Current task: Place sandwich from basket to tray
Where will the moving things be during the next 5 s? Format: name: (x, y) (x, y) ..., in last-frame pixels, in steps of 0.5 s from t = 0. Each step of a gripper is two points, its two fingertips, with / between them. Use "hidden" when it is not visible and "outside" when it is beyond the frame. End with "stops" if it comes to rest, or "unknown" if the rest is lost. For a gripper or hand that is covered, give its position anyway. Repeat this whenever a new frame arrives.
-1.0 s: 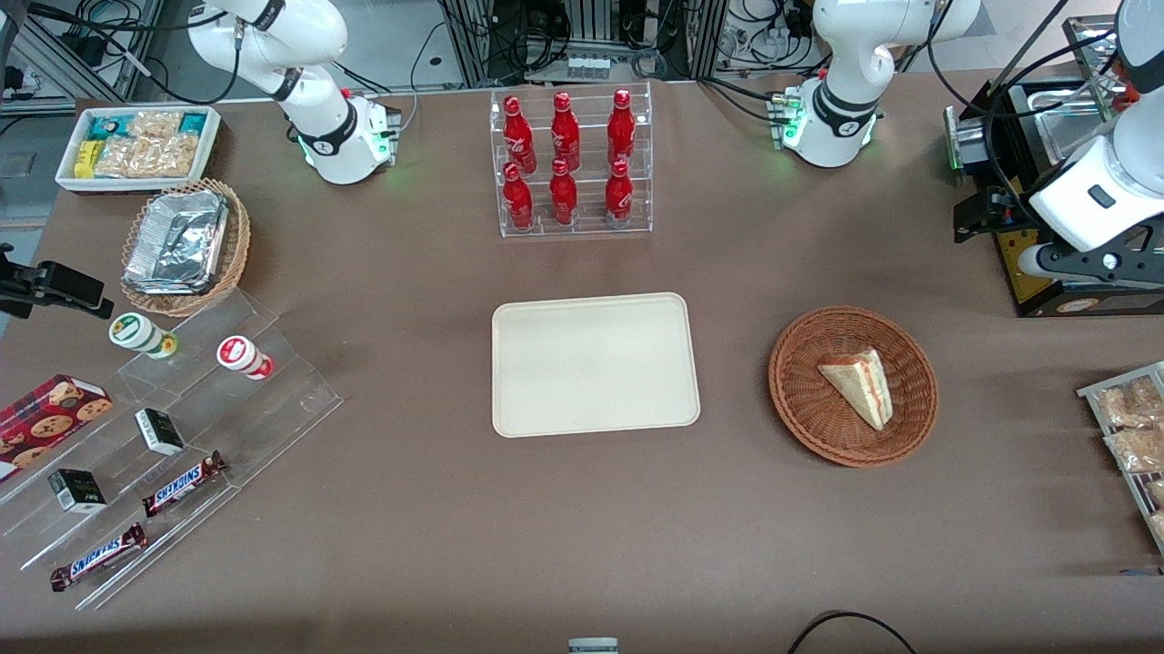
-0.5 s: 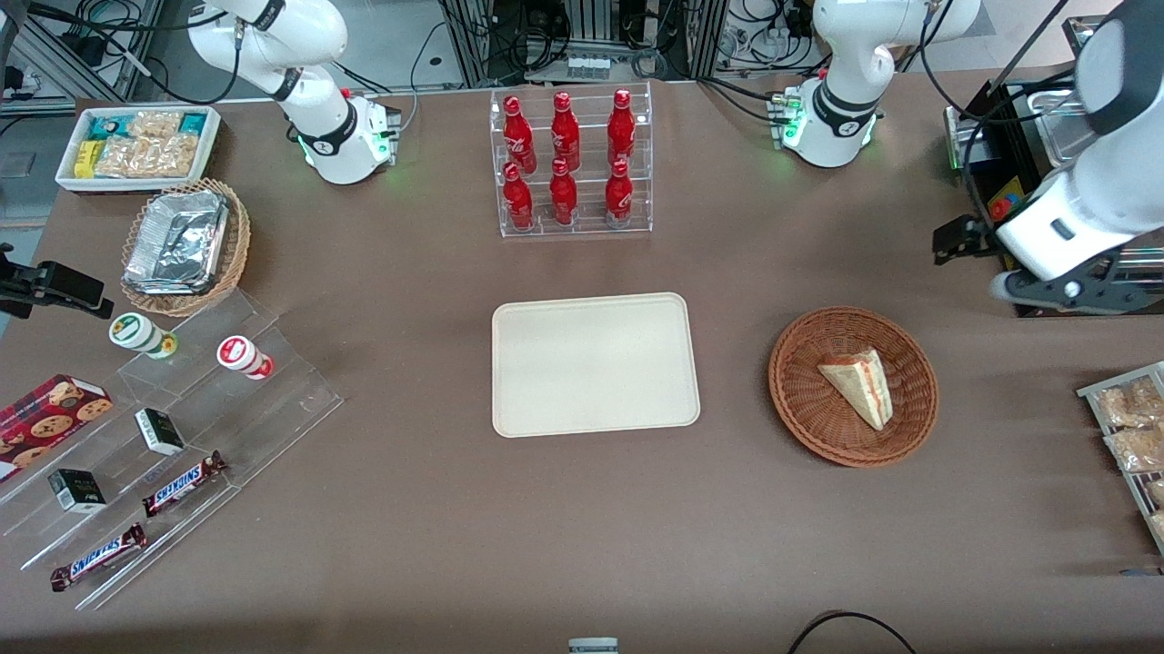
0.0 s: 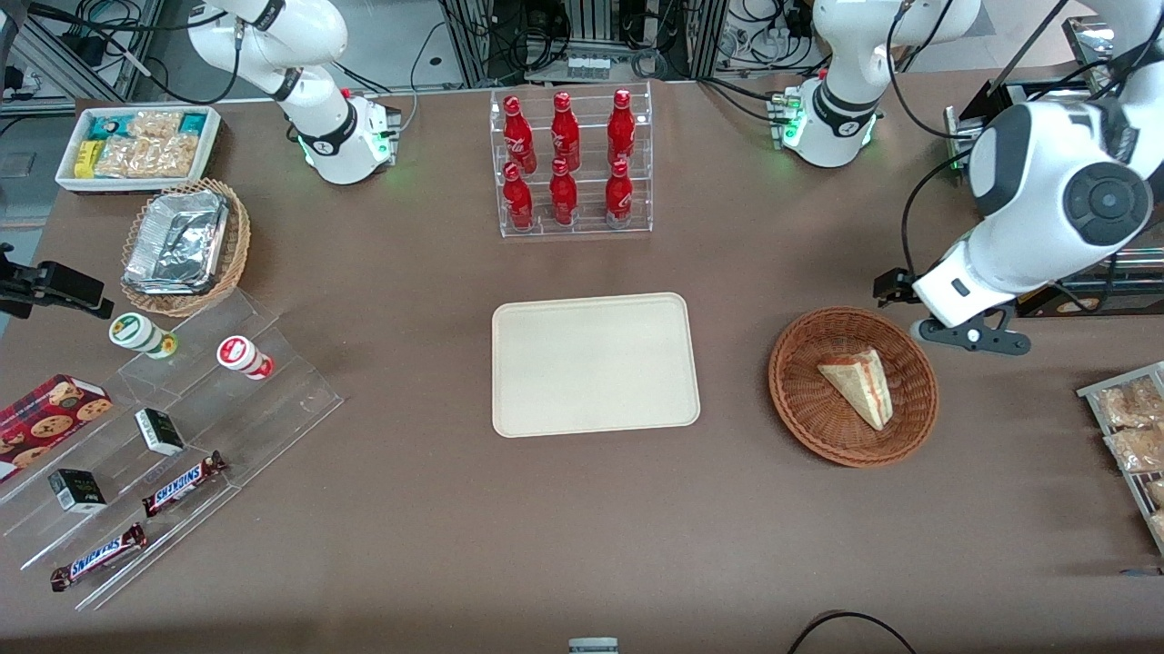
triangular sandwich: (860, 385) (860, 385) (860, 385) (860, 385) (860, 385) (860, 385) (855, 385) (810, 376) (708, 373) (629, 366) (610, 367)
gripper: (883, 303)/(943, 313) (866, 322)/(922, 329) (862, 357)/(907, 334) (856, 379)/(886, 345) (847, 384)/(877, 350) (849, 379)/(863, 363) (855, 372)/(861, 366) (808, 359)/(815, 355) (702, 345)/(710, 342) (618, 341)/(626, 338) (596, 344)/(603, 341)

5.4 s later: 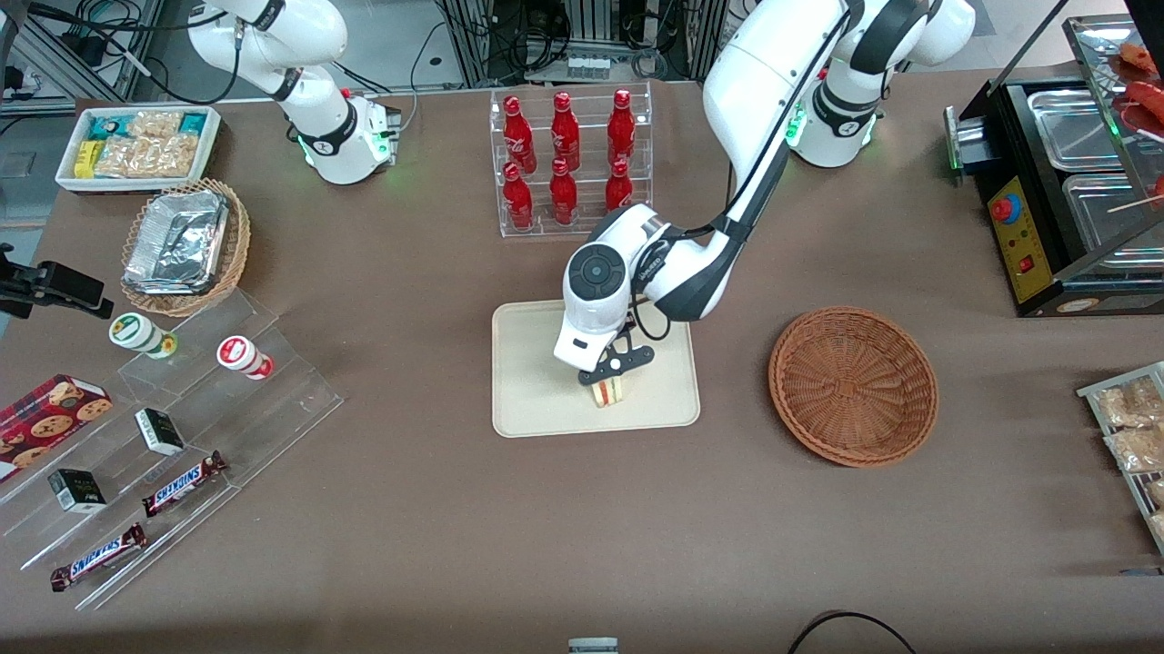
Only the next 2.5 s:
gripper: (593, 348)/(601, 345) (571, 354)/(611, 339) (569, 333)/(621, 316) (641, 341)/(696, 326) (765, 328)/(828, 321) (855, 286)/(921, 288)

